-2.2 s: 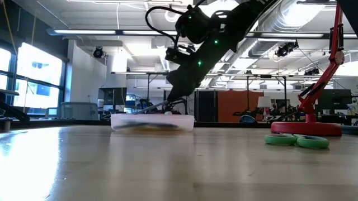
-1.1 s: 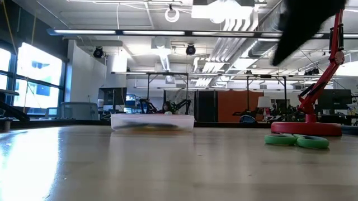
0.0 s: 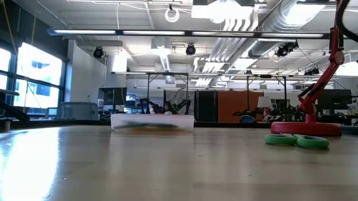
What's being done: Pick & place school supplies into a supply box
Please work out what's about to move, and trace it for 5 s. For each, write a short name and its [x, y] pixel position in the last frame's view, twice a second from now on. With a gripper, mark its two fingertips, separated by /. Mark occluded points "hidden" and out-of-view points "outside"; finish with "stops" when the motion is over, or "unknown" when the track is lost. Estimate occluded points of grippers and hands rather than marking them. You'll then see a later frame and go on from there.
teal ruler: [347, 142] [347, 142] [347, 142] [347, 142] [347, 142] [346, 142] [344, 143] [337, 128] [321, 90] [251, 84] [165, 99]
green scissors: [296, 140] [296, 140] [296, 140] [296, 140] [296, 140] [292, 140] [284, 140] stops
robot's right gripper: outside outside outside [332, 138]/[333, 138] [329, 154]/[333, 152] [333, 159]/[332, 156] [313, 157]/[313, 154] [310, 155]/[310, 154] [294, 102]/[294, 102] [172, 72]/[172, 71] [136, 96]/[136, 96]

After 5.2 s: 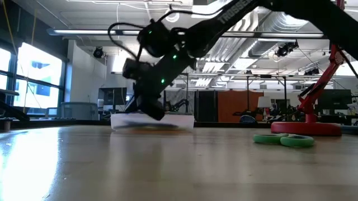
teal ruler: [130, 104] [130, 115] hidden hidden hidden hidden hidden hidden hidden hidden hidden
dark teal pen: hidden hidden hidden hidden hidden hidden [350, 153] [352, 153] [355, 152] [351, 151] [256, 116]
robot's right gripper: [126, 110]/[126, 110] [122, 116]/[123, 114] [129, 91]/[130, 86] [191, 82]/[191, 78] outside outside outside outside outside outside [223, 86]/[223, 86]

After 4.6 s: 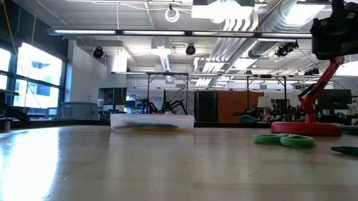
dark teal pen: [350, 151] [233, 107] [164, 91] [161, 113] [157, 125] stops
green scissors: [284, 140] [284, 140] [284, 140] [284, 140] [284, 140] [284, 140] [282, 140] [277, 140] [269, 140] [262, 140] [230, 130]
robot's right gripper: [347, 177]/[347, 177] [195, 81]/[196, 80] [159, 91]/[159, 91] [159, 102]/[161, 102] [181, 77]/[183, 78] [273, 83]/[265, 84] [322, 138]/[311, 135] [307, 147]/[296, 143] [299, 128]/[285, 126] [292, 158]/[279, 153] [203, 103]/[202, 102]

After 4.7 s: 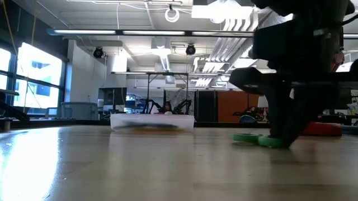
gray pen: [149, 124] [149, 124] [149, 124] [154, 126] [155, 126] [159, 128] [168, 132] [185, 136] stops
dark teal pen: [157, 125] [157, 125] [157, 125] [162, 126] [163, 126] [167, 128] [178, 132] [196, 135] stops
green scissors: [259, 140] [210, 123] [162, 107] [149, 111] [153, 122] [158, 127] [167, 132] [182, 135] stops
translucent supply box with orange lid: [152, 123] [152, 123] [152, 123] [157, 123] [158, 123] [161, 123] [166, 124] [176, 125] stops
robot's left gripper: outside outside outside outside outside outside outside outside outside [123, 72]/[125, 72] [120, 105]/[120, 105]
robot's right gripper: [274, 154]/[269, 152] [163, 67]/[163, 67] [133, 83]/[133, 83] [136, 104]/[137, 103] [143, 111]/[146, 110] [155, 118]/[155, 118] [169, 126]/[169, 126] [192, 123]/[191, 123] [203, 71]/[203, 71] [225, 49]/[225, 49] [223, 122]/[223, 122]

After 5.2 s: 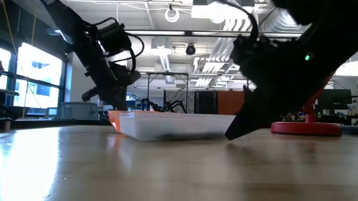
gray pen: [186, 136] [186, 136] [185, 126] [183, 121] [185, 133] [184, 133] [182, 133] stops
dark teal pen: [197, 135] [198, 136] [196, 126] [194, 122] [196, 133] [195, 133] [193, 133] stops
green scissors: [183, 135] [184, 136] [179, 122] [173, 116] [176, 132] [175, 132] [174, 132] stops
translucent supply box with orange lid: [176, 125] [178, 121] [182, 110] [182, 110] [182, 119] [182, 119] [180, 119] stops
robot's left gripper: [126, 112]/[127, 111] [145, 109]/[146, 109] [169, 80]/[169, 80] [173, 64]/[173, 64] [165, 74]/[166, 73] [161, 92]/[162, 91] [157, 103]/[158, 102] [137, 18]/[137, 16] outside outside [56, 12]/[55, 12]
robot's right gripper: [226, 135]/[226, 135] [220, 139]/[220, 139] [218, 139]/[218, 139] [213, 137]/[213, 137] [209, 105]/[209, 105] [205, 100]/[205, 100] [201, 107]/[201, 107] outside outside outside [284, 47]/[284, 47]

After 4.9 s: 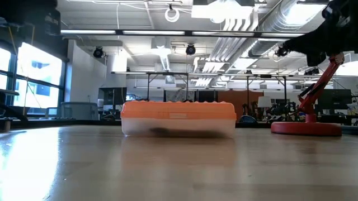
robot's left gripper: [57, 2]/[56, 1] [72, 34]/[70, 33] [71, 38]/[68, 36] stops

